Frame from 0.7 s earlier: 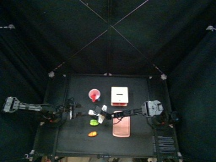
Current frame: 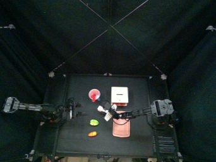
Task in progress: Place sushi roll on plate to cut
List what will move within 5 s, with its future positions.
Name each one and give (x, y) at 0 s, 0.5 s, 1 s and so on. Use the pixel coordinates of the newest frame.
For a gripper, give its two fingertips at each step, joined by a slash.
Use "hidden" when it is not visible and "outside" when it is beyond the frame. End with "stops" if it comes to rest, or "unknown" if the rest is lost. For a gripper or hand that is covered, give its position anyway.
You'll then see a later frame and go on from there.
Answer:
white sushi roll: (100, 109) (113, 112) (120, 115) (122, 118) (123, 120) stops
robot's right gripper: (100, 114)/(103, 109) (110, 115)/(115, 112) (119, 119)/(125, 117) (120, 122)/(125, 121) (121, 123)/(126, 123) (119, 124)/(125, 123) (119, 124)/(125, 124) (120, 124)/(126, 124) (120, 123)/(126, 123) stops

